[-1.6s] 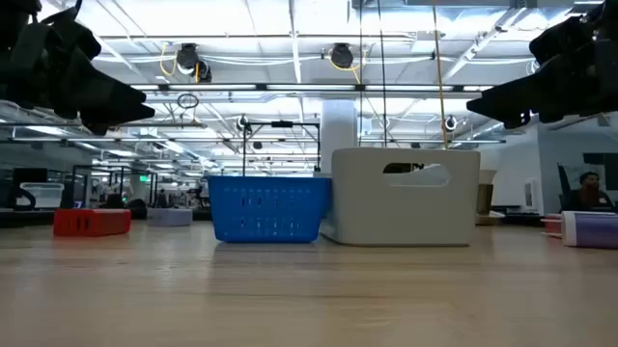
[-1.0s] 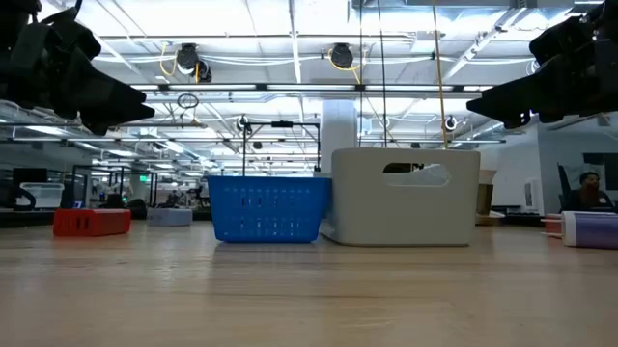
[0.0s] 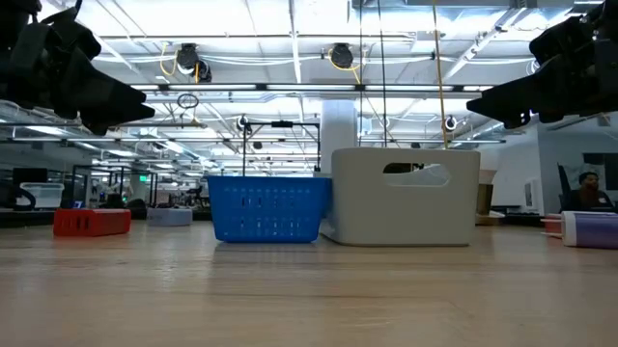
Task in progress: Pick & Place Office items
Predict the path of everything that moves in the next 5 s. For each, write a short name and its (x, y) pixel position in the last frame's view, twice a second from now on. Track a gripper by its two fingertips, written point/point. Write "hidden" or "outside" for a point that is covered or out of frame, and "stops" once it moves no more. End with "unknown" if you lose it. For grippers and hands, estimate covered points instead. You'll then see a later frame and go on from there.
robot's left gripper: (154, 112)/(146, 99) (154, 112)/(146, 99) (154, 112)/(146, 99) (154, 109)/(144, 96) (152, 94)/(136, 82) (155, 89)/(140, 81) stops
robot's right gripper: (483, 108)/(470, 116) (483, 108)/(470, 116) (483, 108)/(470, 116) (483, 108)/(470, 116) (481, 85)/(468, 99) (478, 71)/(467, 92) (476, 79)/(467, 99) (471, 97)/(462, 116) (462, 99)/(451, 113) (484, 126)/(473, 132) (595, 180)/(603, 187)

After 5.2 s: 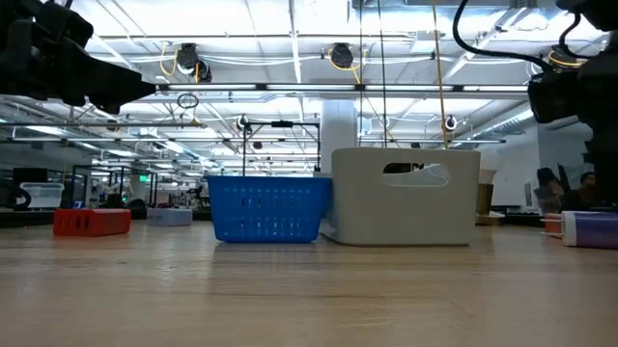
red plug charger: (566, 226) (566, 226) (566, 226) (553, 226) (515, 223) (515, 223) (547, 224) hidden hidden hidden hidden
robot's right gripper: (600, 182)/(605, 197) outside (589, 214)/(607, 218) (563, 230)/(588, 237) (507, 194)/(527, 203) (470, 190)/(484, 196) (487, 211)/(500, 224) (450, 88)/(444, 121) outside (503, 140)/(509, 139) (581, 192)/(598, 190)

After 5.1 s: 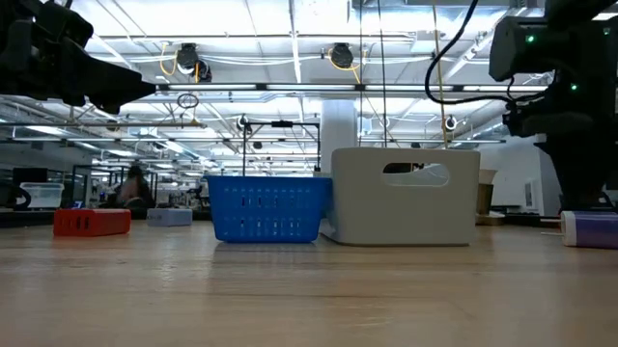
red plug charger: hidden hidden hidden (577, 226) (547, 203) (449, 141) (399, 83) (380, 48) (377, 30) (374, 19) (373, 13)
robot's left gripper: (156, 90)/(142, 80) (156, 90)/(142, 80) (156, 90)/(142, 80) (156, 89)/(142, 80) (156, 89)/(142, 80) (156, 90)/(142, 80) (156, 89)/(142, 80) (159, 61)/(152, 51) (158, 53)/(147, 29) (179, 119)/(182, 94) (223, 93)/(223, 63)
robot's right gripper: (578, 195)/(597, 192) (581, 214)/(605, 206) (582, 232)/(611, 225) (575, 234)/(597, 231) (521, 203)/(541, 208) (426, 123)/(435, 140) (387, 60)/(388, 80) (375, 22)/(367, 44) (375, 4)/(366, 26) (371, 2)/(366, 20) outside/(370, 0)

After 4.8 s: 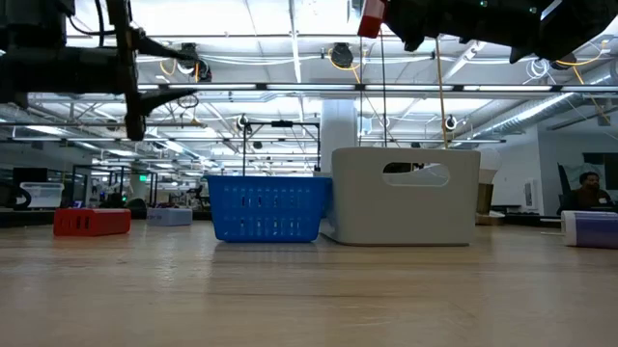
red plug charger: (373, 13) hidden hidden hidden hidden hidden hidden hidden hidden hidden (260, 24)
robot's left gripper: (200, 88)/(198, 58) (281, 45)/(279, 12) outside outside outside outside outside outside outside outside (245, 27)/(242, 16)
robot's right gripper: outside/(369, 4) outside outside outside outside outside outside outside/(361, 2) (411, 2)/(408, 24) (443, 34)/(437, 54) (456, 59)/(448, 76)

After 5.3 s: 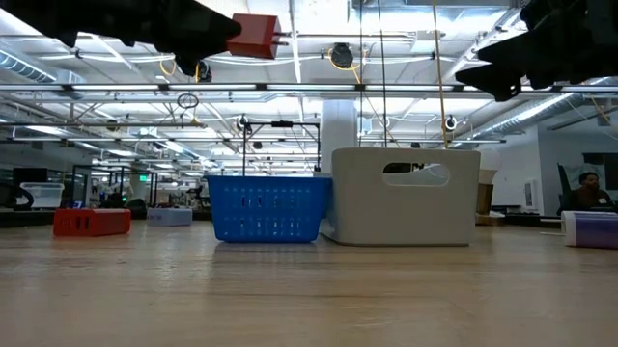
red plug charger: (255, 36) (256, 52) (264, 67) (260, 74) (268, 89) (315, 69) (337, 143) hidden hidden hidden hidden
robot's left gripper: (243, 37)/(240, 27) (243, 53)/(239, 41) (253, 67)/(250, 56) (251, 73)/(248, 60) (252, 87)/(250, 74) (298, 69)/(296, 56) (336, 145)/(337, 133) (340, 180)/(344, 168) (333, 148)/(336, 136) (279, 45)/(272, 26) (217, 52)/(210, 37)
robot's right gripper: (476, 58)/(457, 77) (487, 59)/(467, 78) (489, 67)/(468, 85) (489, 64)/(468, 82) (488, 63)/(468, 82) (488, 62)/(468, 81) (488, 61)/(468, 80) (488, 58)/(468, 77) (488, 58)/(468, 77) (488, 57)/(468, 78) (488, 53)/(468, 79)

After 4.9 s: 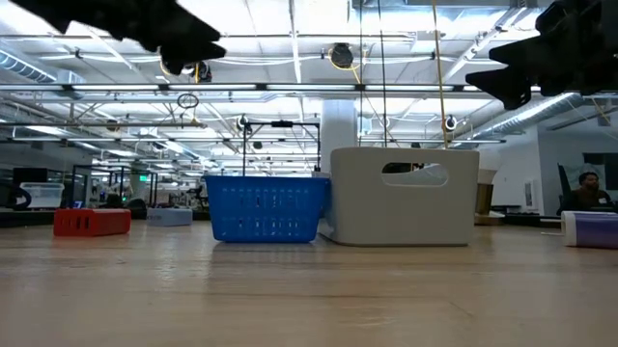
robot's left gripper: (225, 53)/(219, 38) (192, 58)/(183, 44) (184, 76)/(179, 63) stops
robot's right gripper: (488, 57)/(468, 78) (488, 43)/(468, 77) outside/(477, 34) (476, 13)/(451, 48) (489, 91)/(476, 116) (564, 179)/(544, 182) (580, 218)/(557, 209) (586, 242)/(566, 229) (584, 241)/(564, 231) (582, 240)/(565, 232) (586, 241)/(571, 235)

